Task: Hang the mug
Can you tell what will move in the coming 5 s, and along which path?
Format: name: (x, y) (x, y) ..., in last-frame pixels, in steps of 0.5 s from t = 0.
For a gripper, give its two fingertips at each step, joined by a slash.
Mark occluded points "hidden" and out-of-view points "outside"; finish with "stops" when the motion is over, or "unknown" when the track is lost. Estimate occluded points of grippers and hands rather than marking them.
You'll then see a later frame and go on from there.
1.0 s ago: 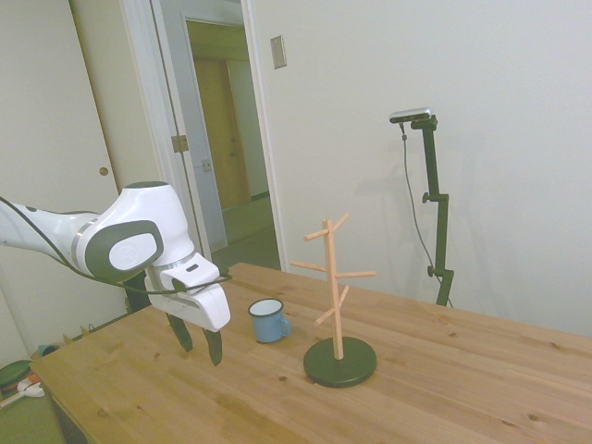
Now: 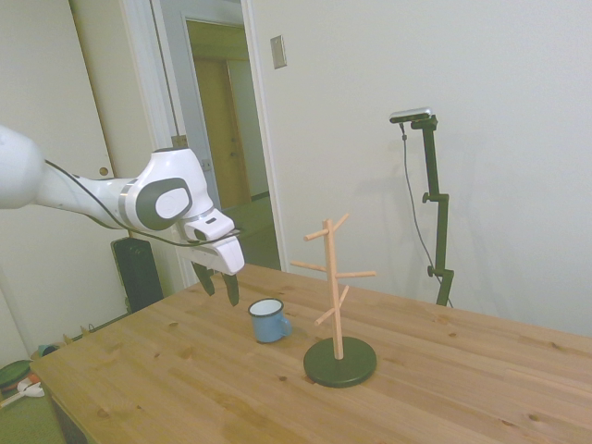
blue mug: (269, 321) (269, 321) (269, 321) (269, 321) (269, 321) (269, 321) (269, 321) (269, 321) (265, 322) (249, 324) (218, 295)
gripper: (235, 301)/(214, 292) (250, 298)/(230, 290) (252, 299)/(232, 291) (260, 300)/(239, 293) (262, 308)/(242, 301) (265, 314)/(245, 308) (265, 315)/(247, 309) (261, 315)/(250, 311) (255, 317)/(255, 317) (243, 320)/(243, 320) (200, 289)/(200, 289)

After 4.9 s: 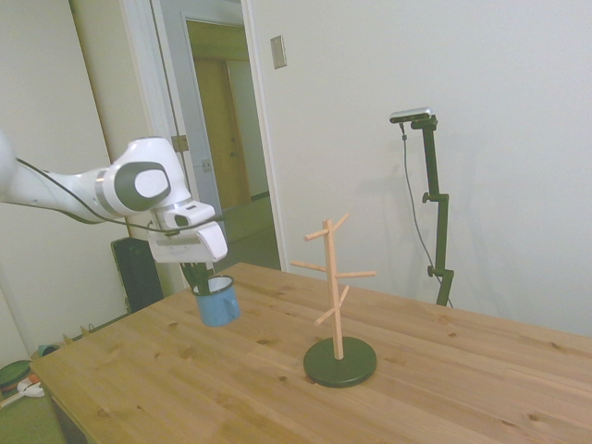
blue mug: (216, 301) (222, 274) (248, 252) (280, 239) (293, 234) (291, 234) (286, 234) (285, 235) (290, 234) (297, 232) (300, 231)
gripper: (205, 297)/(205, 297) (196, 268)/(196, 268) (229, 249)/(229, 249) (264, 235)/(264, 235) (273, 231)/(273, 231) (271, 232)/(271, 232) (263, 230)/(263, 230) (264, 236)/(264, 236) (271, 233)/(271, 233) (278, 229)/(278, 229) (282, 230)/(282, 230)

